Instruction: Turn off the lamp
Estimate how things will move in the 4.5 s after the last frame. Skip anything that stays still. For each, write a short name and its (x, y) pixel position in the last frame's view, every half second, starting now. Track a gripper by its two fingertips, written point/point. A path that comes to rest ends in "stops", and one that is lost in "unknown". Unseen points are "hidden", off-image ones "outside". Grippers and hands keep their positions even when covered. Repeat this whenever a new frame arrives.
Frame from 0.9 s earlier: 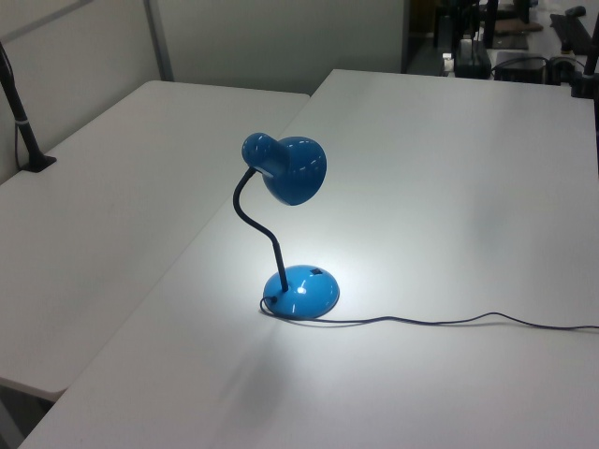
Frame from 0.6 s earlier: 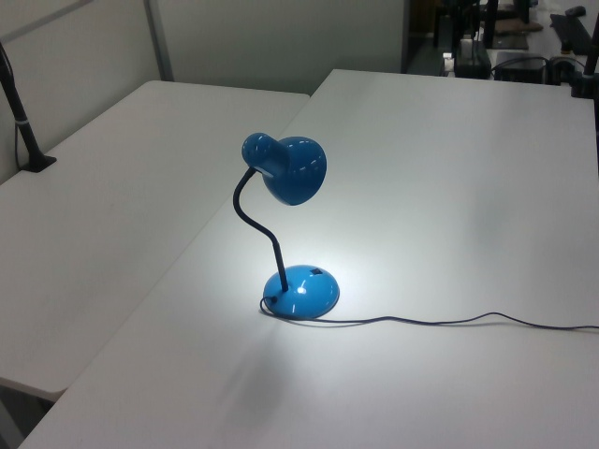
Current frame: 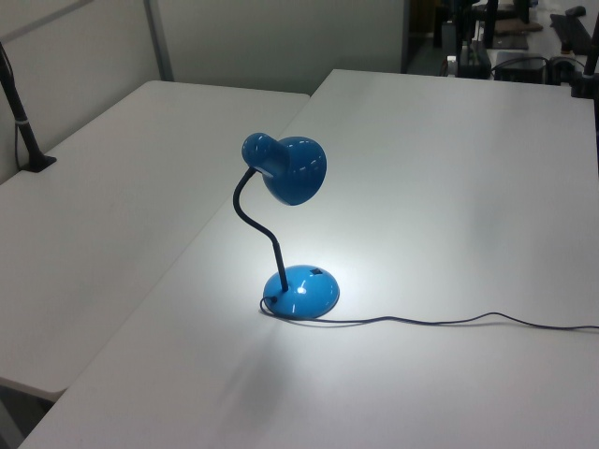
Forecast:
gripper: (463, 65)/(454, 75) (433, 99)/(433, 99) (383, 170)/(383, 170) (346, 231)/(346, 231) (331, 253)/(331, 253) (321, 269)/(321, 269) (318, 272)/(318, 272) (371, 189)/(371, 190) (438, 101)/(437, 102) (467, 62)/(457, 72)

